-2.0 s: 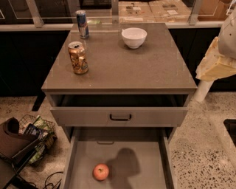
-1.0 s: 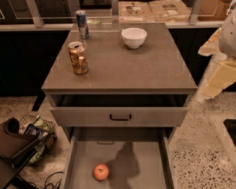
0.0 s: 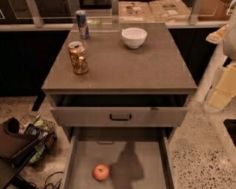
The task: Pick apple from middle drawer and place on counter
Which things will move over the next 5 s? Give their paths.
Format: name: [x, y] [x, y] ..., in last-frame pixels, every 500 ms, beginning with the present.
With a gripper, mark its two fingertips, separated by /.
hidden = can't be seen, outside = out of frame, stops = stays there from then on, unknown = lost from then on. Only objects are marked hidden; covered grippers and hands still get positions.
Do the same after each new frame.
robot gripper: [207, 39]/[209, 110] [211, 61]/[209, 132] [212, 90]/[201, 159] [203, 104]/[190, 168] [199, 110]/[184, 173] [191, 113]/[175, 173] [176, 123]/[161, 178] [163, 130]/[152, 181] [150, 136]/[142, 184] [143, 138]/[135, 185] [136, 140]/[129, 185]

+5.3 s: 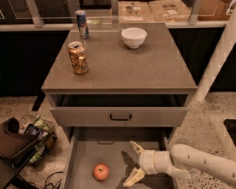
robot gripper: [131, 142]/[124, 185] [123, 145]/[117, 186] [117, 148]/[111, 188] [112, 151]/[107, 188] [107, 152]/[104, 188] [103, 153]/[101, 188] [98, 157]/[96, 186] [94, 162]/[92, 183] [94, 164]/[92, 182] [93, 165]/[92, 182] [95, 163]/[94, 182]

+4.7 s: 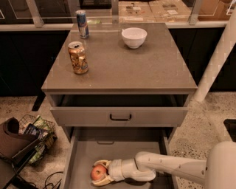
red apple: [99, 173] [102, 172] [106, 170] [109, 166] [109, 158] [108, 149] [109, 139] [110, 128] [112, 122] [116, 112] [121, 95]
robot gripper: [93, 165]/[91, 182] [96, 163]/[95, 182] [99, 160]/[98, 181] [101, 156]/[101, 178] [101, 147]/[100, 171] [100, 137]/[98, 163] [101, 126]/[97, 152] [103, 115]/[96, 140] [107, 108]/[98, 131] [112, 98]/[101, 120] [118, 83]/[107, 102]

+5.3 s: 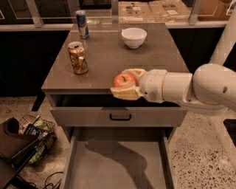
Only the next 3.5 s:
red apple: [125, 83] [135, 68] [142, 59] [143, 59] [144, 61] [145, 64] stops
robot gripper: [122, 73]/[111, 89] [132, 58]/[121, 73] [140, 51]/[129, 63] [141, 50]/[132, 62] [143, 53]/[133, 64] [144, 55]/[133, 66] [143, 55]/[133, 67] [143, 55]/[132, 68]

